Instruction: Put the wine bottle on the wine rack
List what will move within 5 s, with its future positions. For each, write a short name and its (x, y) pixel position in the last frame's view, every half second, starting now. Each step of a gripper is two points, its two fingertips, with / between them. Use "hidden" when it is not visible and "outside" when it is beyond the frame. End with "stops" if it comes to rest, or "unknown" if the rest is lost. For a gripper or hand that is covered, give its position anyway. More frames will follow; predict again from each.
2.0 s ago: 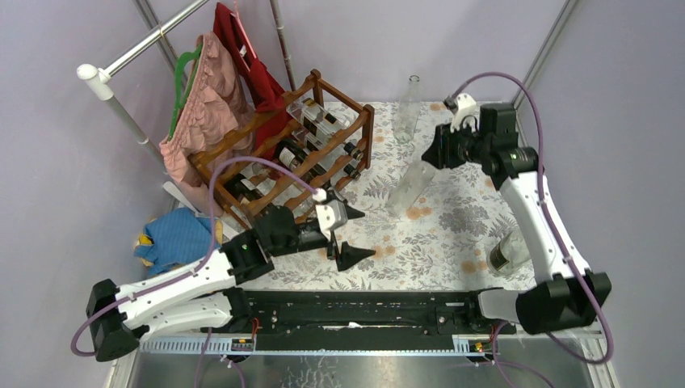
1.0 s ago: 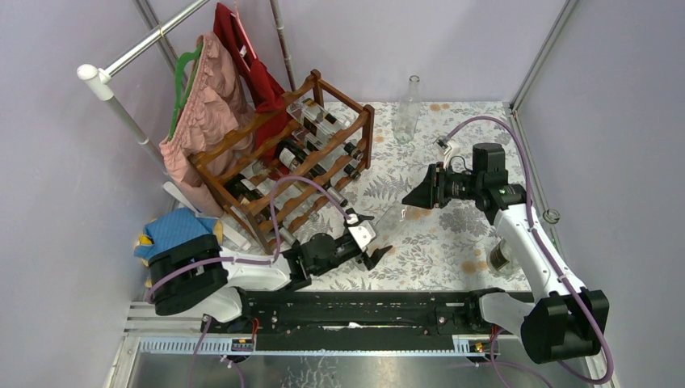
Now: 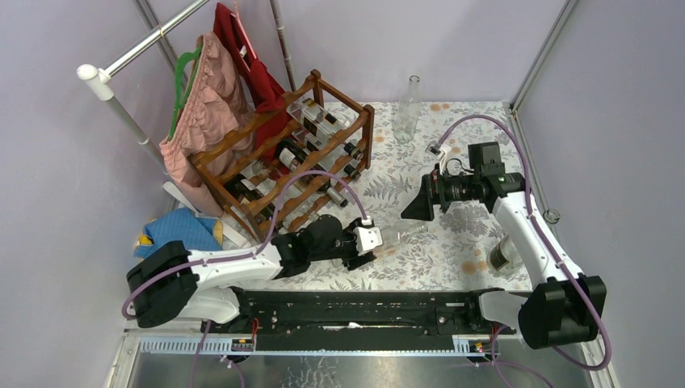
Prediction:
clear glass bottle: (383, 240) (364, 237) (364, 238) (364, 239) (363, 241) (362, 244) (362, 245) (363, 245) (362, 245) (360, 236) (355, 211)
robot's left gripper: (372, 237)/(377, 257) (371, 229)/(370, 250) (367, 230)/(364, 251) (366, 230)/(363, 251) (366, 233)/(363, 253) (364, 236)/(362, 256) (365, 237)/(363, 257) (365, 228)/(364, 257) (375, 200)/(379, 235) (365, 142)/(381, 183) (358, 127)/(377, 163)
robot's right gripper: (402, 214)/(412, 203) (404, 249)/(405, 234) (404, 252)/(404, 245) (405, 253)/(405, 247) (406, 255)/(406, 250) (404, 257)/(403, 251) (405, 256)/(405, 252) (406, 255)/(406, 252) (405, 255)/(405, 252) (400, 246)/(400, 243) (394, 225)/(395, 223)

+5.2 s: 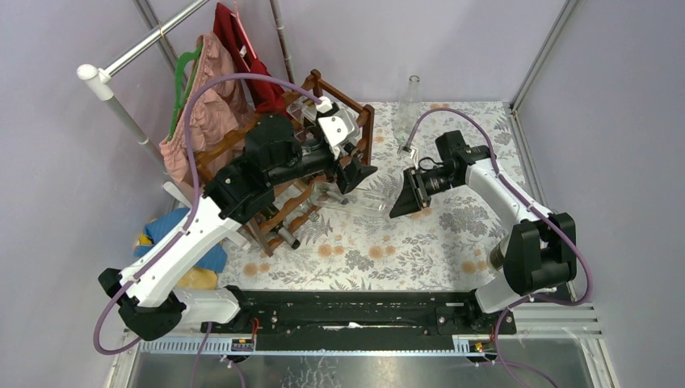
clear glass bottle: (353, 199) (341, 187) (332, 182) (323, 176) (314, 169) (309, 163) (307, 158) (305, 155) (304, 153) stops
robot's left gripper: (357, 130)/(377, 165) (351, 134)/(371, 169) (346, 136)/(366, 169) (336, 134)/(358, 167) (335, 134)/(357, 166) (332, 131)/(355, 163) stops
robot's right gripper: (390, 214)/(392, 212) (386, 196)/(388, 194) (373, 191)/(375, 190) (353, 182)/(356, 180) (340, 185)/(343, 184) (336, 178)/(340, 178) (335, 170)/(339, 170) (329, 167)/(333, 168) (328, 166)/(332, 167) (327, 162)/(330, 162) (324, 158)/(328, 159)

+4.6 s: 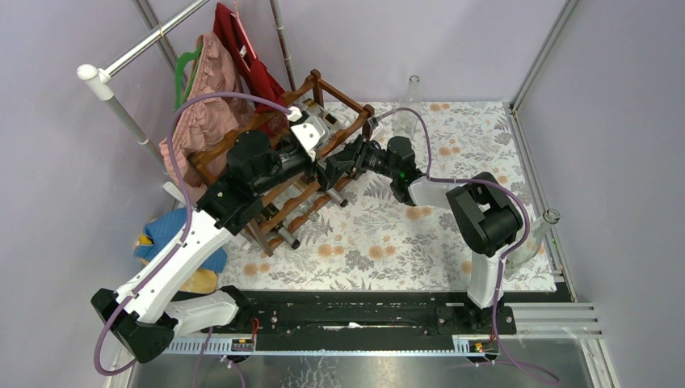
robot's right gripper: (327, 159)/(330, 160) (323, 158)/(328, 159) (322, 161)/(328, 160) (320, 165)/(326, 161) (320, 166)/(326, 161) (320, 167)/(327, 160) (318, 168)/(327, 159) (320, 163)/(330, 152) (333, 172)/(341, 163) (341, 186)/(342, 185) (337, 179)/(338, 178)

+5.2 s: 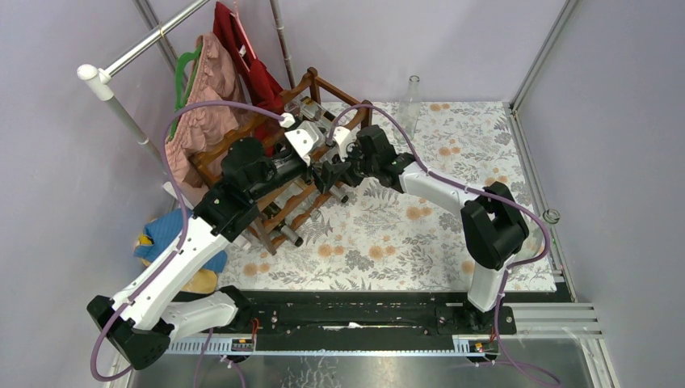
tall clear glass bottle: (408, 111) (408, 111) (408, 111) (408, 111) (408, 111) (408, 111) (409, 121) (407, 158) (396, 212) (386, 216) (377, 220)
robot's left gripper: (326, 131)/(350, 161) (325, 132)/(349, 162) (329, 131)/(352, 162) (330, 133)/(354, 162) (331, 135)/(355, 163) (331, 135)/(355, 163) (332, 136)/(355, 164) (352, 150)/(367, 185) (383, 190)/(399, 224) (362, 220)/(383, 248) (366, 217)/(389, 241)
robot's right gripper: (336, 178)/(338, 176) (342, 185)/(346, 178) (387, 160)/(405, 138) (402, 103)/(431, 94) (398, 91)/(425, 85) (398, 85)/(418, 80) (404, 85)/(413, 82) (418, 118)/(427, 116) (403, 184)/(409, 180) (395, 193)/(399, 191) (393, 192)/(397, 190)

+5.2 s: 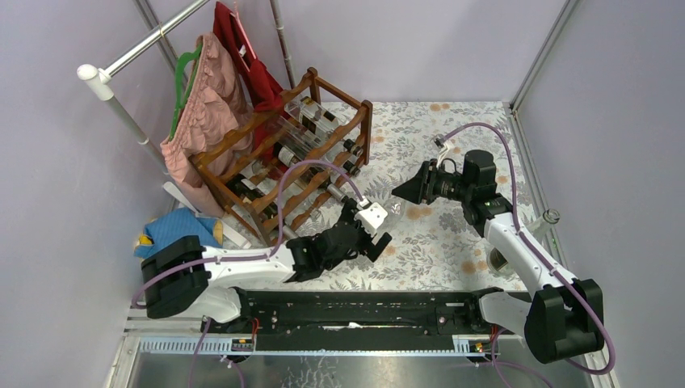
tall clear glass bottle: (374, 222) (370, 227) (365, 236) (357, 246) (352, 251) (350, 251) stops
robot's left gripper: (364, 214)/(387, 236) (369, 223)/(384, 238) (364, 232)/(375, 250) (355, 243)/(358, 265) (346, 244)/(346, 266) (341, 243)/(343, 265) stops
robot's right gripper: (393, 191)/(397, 189) (392, 191)/(396, 190) (388, 197)/(400, 188) (397, 222)/(399, 205) (387, 249)/(386, 235) (382, 255)/(383, 244) (381, 258)/(382, 253) stops

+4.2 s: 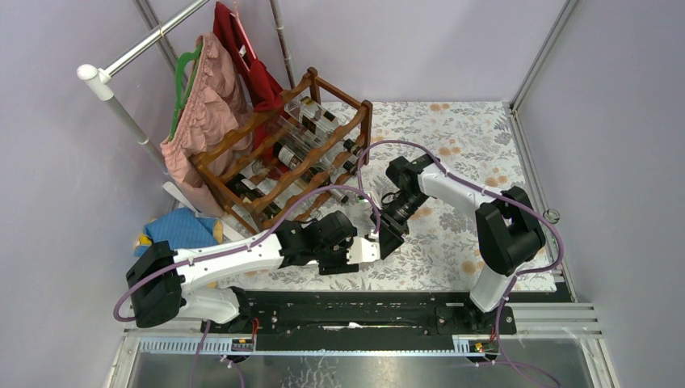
tall clear glass bottle: (347, 252) (346, 253) (345, 254) (345, 257) (345, 261) (346, 262) (353, 254) (355, 240) (350, 224) (344, 207) (336, 192)
robot's left gripper: (339, 245)/(340, 267) (339, 246)/(340, 267) (338, 245)/(339, 267) (339, 240)/(341, 270) (351, 222)/(355, 259) (350, 218)/(357, 256) (354, 220)/(361, 257) (348, 198)/(363, 235) (340, 176)/(362, 211) (339, 171)/(363, 205) (339, 169)/(363, 204)
robot's right gripper: (381, 258)/(382, 252) (382, 258)/(382, 254) (381, 258)/(382, 254) (381, 261)/(382, 257) (384, 259)/(386, 254) (384, 257)/(385, 253) (392, 248)/(393, 245) (394, 241)/(395, 238) (386, 220)/(388, 218) (378, 205)/(379, 204) (370, 205)/(371, 205)

